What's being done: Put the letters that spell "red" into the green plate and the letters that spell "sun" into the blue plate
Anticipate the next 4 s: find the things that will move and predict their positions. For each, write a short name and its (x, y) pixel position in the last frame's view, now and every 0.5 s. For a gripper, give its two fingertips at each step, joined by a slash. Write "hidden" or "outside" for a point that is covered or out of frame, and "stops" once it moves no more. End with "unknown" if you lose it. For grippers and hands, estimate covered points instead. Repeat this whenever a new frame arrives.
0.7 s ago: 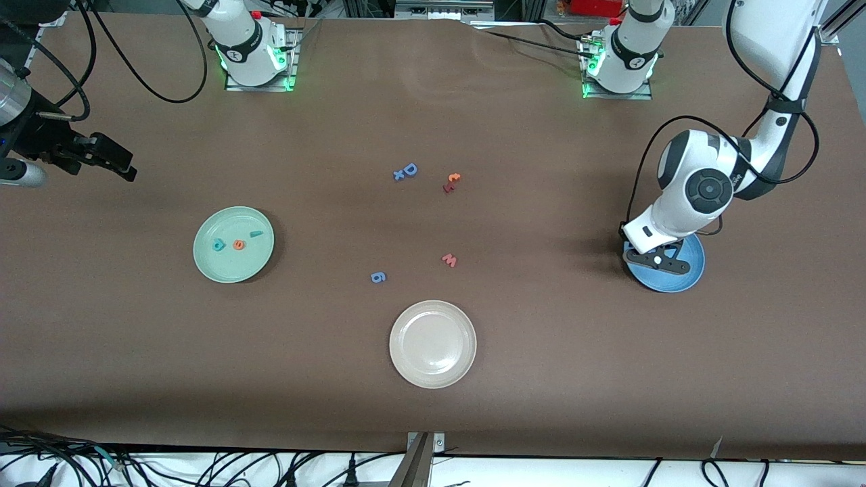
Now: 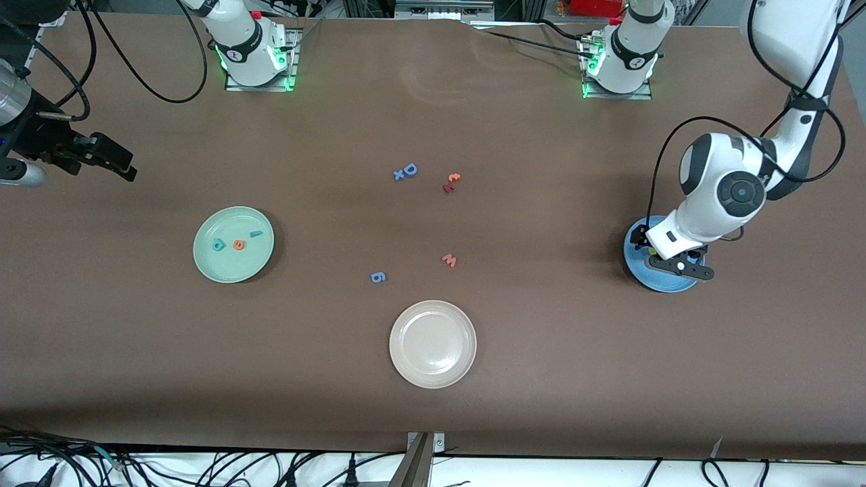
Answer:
robot's left gripper: (638, 246)/(671, 254) (661, 212)/(711, 224) (693, 202)/(750, 213) (710, 198)/(765, 206) (713, 177)/(770, 186) (716, 169)/(774, 177) (716, 169)/(774, 177) (711, 161)/(767, 169) (714, 159)/(770, 167)

